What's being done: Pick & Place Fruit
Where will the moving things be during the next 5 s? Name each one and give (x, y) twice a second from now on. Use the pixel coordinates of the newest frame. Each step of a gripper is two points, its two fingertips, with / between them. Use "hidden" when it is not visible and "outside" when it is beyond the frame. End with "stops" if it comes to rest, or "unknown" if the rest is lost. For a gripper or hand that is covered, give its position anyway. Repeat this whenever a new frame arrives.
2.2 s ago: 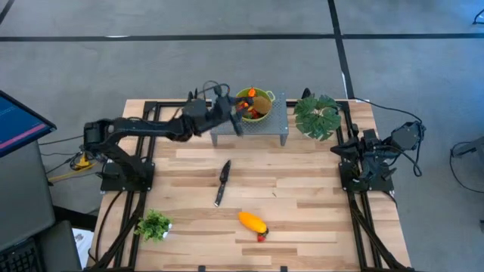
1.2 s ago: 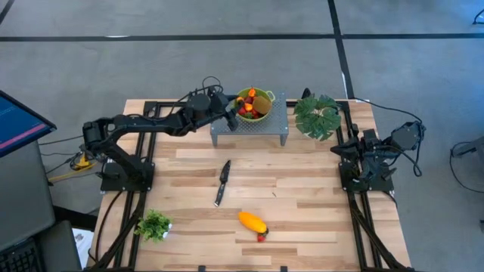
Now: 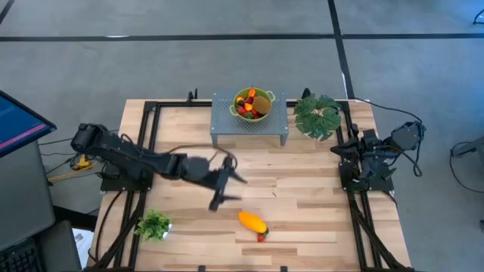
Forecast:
yellow papaya: (253, 222) (253, 222) (253, 222) (253, 222) (254, 222) (255, 222) (251, 174) (247, 126) (246, 101) (248, 91) (250, 80)
robot's left gripper: (248, 180)/(244, 195) (235, 208)/(228, 221) (239, 206)/(228, 224) (247, 211)/(237, 228) (257, 216)/(246, 233) (261, 218)/(254, 230) (264, 200)/(261, 211) (262, 134)/(263, 146) (239, 77)/(245, 88) (245, 56)/(252, 66) (245, 63)/(252, 72)

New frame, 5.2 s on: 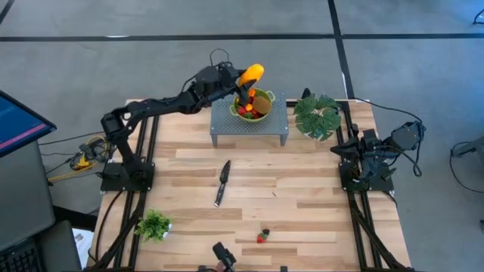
yellow papaya: (250, 76) (250, 85) (249, 89) stops
robot's left gripper: (249, 71)/(255, 79) (249, 82)/(256, 90) (246, 86)/(253, 93) (245, 83)/(254, 95) (236, 76)/(245, 92) (213, 99)/(220, 112) (209, 114)/(213, 127) (209, 117)/(214, 130) (211, 122)/(215, 136) (213, 131)/(216, 145) (215, 137)/(216, 151)
robot's right gripper: (331, 150)/(331, 149) (331, 150)/(331, 149) (331, 150)/(331, 149) (331, 150)/(331, 149) (331, 150)/(331, 149) (331, 149)/(331, 149) (343, 133)/(343, 133) (296, 139)/(296, 137) (268, 170)/(268, 160) (269, 218)/(266, 204) (270, 240)/(265, 227)

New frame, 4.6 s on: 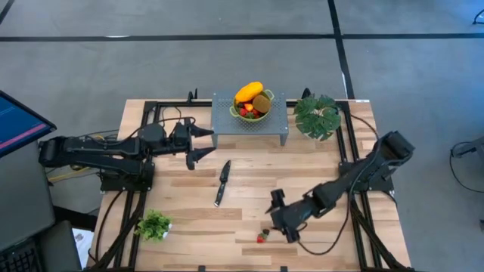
dark berry: (265, 232) (265, 232) hidden hidden (261, 199) (253, 126) (252, 108) (250, 105) (251, 111) stops
robot's left gripper: (214, 132)/(216, 146) (215, 139)/(216, 153) (215, 142)/(215, 157) (215, 142)/(215, 157) (215, 140)/(216, 154) (213, 135)/(216, 149) stops
robot's right gripper: (269, 226)/(265, 212) (271, 241)/(265, 228) (267, 240)/(264, 233) (269, 239)/(267, 233) (260, 207)/(258, 202) (249, 130)/(250, 125) (245, 108)/(246, 104) (244, 106)/(246, 100) (245, 110)/(248, 100) (252, 178)/(249, 169) (263, 232)/(259, 225)

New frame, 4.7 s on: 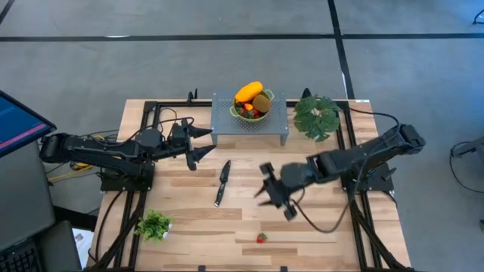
robot's left gripper: (212, 131)/(215, 145) (213, 137)/(215, 152) (214, 145)/(215, 161) stops
robot's right gripper: (258, 203)/(255, 195) (263, 243)/(257, 235) (260, 250)/(252, 237) (261, 245)/(254, 232) (262, 242)/(257, 233) (264, 237)/(262, 233) (263, 236)/(263, 235) (297, 204)/(297, 199) (320, 195)/(324, 184) (325, 195)/(332, 185) (326, 196)/(333, 186)

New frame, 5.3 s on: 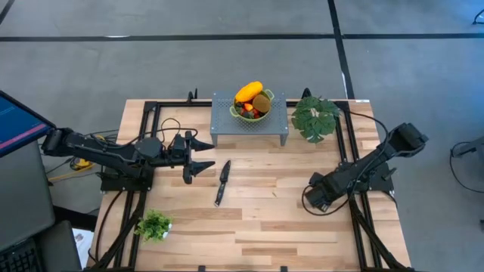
red strawberry: hidden hidden hidden (262, 188) (257, 154) (253, 121) (250, 100) hidden hidden hidden hidden
robot's left gripper: (214, 147)/(215, 161) (214, 147)/(215, 161) (214, 147)/(215, 161) (214, 147)/(215, 161) (214, 144)/(215, 159) (211, 131)/(215, 144) (210, 127)/(215, 141) (209, 124)/(214, 138) (206, 116)/(213, 129) stops
robot's right gripper: (326, 197)/(333, 188) (323, 202)/(326, 197) (291, 220)/(291, 215) (256, 189)/(255, 182) (248, 125)/(249, 119) (246, 104)/(248, 99) (245, 104)/(249, 96) (255, 112)/(258, 100) (290, 79)/(292, 77) (297, 92)/(297, 92) (288, 92)/(288, 92)

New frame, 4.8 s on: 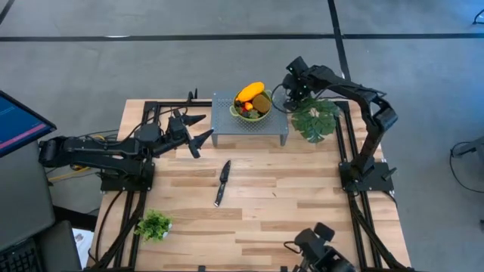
yellow papaya: (250, 92) (250, 92) (250, 92) (241, 99) (232, 107) (223, 114) (215, 122) (211, 128) stops
dark berry: (238, 104) (238, 104) (238, 104) (228, 110) (217, 115) (206, 121) (200, 125) hidden hidden (193, 131) (193, 131)
dark berry: (247, 114) (247, 114) (247, 114) (234, 120) hidden hidden hidden hidden hidden (193, 147) (193, 147)
green colander bowl: (252, 105) (252, 105) (252, 105) (242, 112) (231, 120) (219, 128) (211, 135) (207, 140) stops
gray perforated stand: (249, 116) (249, 116) (249, 116) (240, 122) (231, 130) (222, 137) (216, 144) (213, 149) stops
robot's left gripper: (206, 116)/(213, 129) (206, 116)/(213, 129) (206, 116)/(213, 129) (206, 116)/(213, 129) (206, 116)/(213, 129) (206, 116)/(213, 129) (206, 116)/(213, 129) (206, 116)/(213, 129) (195, 109)/(202, 122) (187, 108)/(194, 119) (186, 108)/(194, 119)
robot's right gripper: (292, 96)/(292, 96) (288, 85)/(288, 85) (282, 89)/(282, 89) (276, 98)/(276, 98) (268, 109)/(268, 109) (259, 123)/(259, 123) (253, 137)/(253, 137) (249, 149)/(249, 149) (257, 108)/(257, 108) (262, 110)/(262, 109) (254, 111)/(255, 103)

